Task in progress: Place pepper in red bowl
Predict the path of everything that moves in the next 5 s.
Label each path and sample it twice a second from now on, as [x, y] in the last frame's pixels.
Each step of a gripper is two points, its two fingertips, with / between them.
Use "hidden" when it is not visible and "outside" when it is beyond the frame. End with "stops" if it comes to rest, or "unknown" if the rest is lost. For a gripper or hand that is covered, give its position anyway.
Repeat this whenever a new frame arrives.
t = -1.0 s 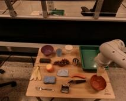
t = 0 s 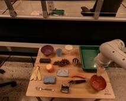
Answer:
robot's right gripper: [98, 74]/[95, 60] [98, 74]/[95, 60] [98, 74]/[95, 60] [95, 76]/[91, 62] [93, 79]/[88, 64] [91, 81]/[85, 66] [87, 84]/[82, 69] [85, 87]/[79, 71] [83, 87]/[77, 71] [82, 87]/[76, 72] [81, 88]/[76, 72]

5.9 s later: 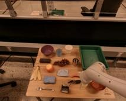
red chili pepper: [78, 76] [78, 76] [78, 76] [78, 76] [78, 76] [78, 76] [78, 76] [78, 75] [77, 74] [77, 73] [77, 71]
robot's right gripper: [81, 88]/[77, 73] [77, 83]/[71, 69] [72, 78]/[66, 65] [74, 77]/[68, 65] [76, 77]/[70, 65] [78, 77]/[72, 65] [78, 77]/[73, 67] [77, 76]/[74, 69] [77, 76]/[74, 71] [75, 73]/[75, 72] [76, 69]/[75, 69]

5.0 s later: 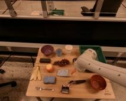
red chili pepper: [77, 71] [80, 72] [83, 74] [87, 75] [90, 77] [93, 78] [97, 80] [97, 80] [97, 80] stops
robot's right gripper: [76, 69]/[75, 69] [84, 65]/[84, 65] [93, 70]/[93, 69] [91, 72]/[90, 71] [94, 75]/[93, 72] [97, 76]/[97, 75] [98, 78]/[98, 77] [99, 81]/[99, 76] [100, 83]/[100, 77] [101, 84]/[100, 78] [96, 83]/[95, 69]

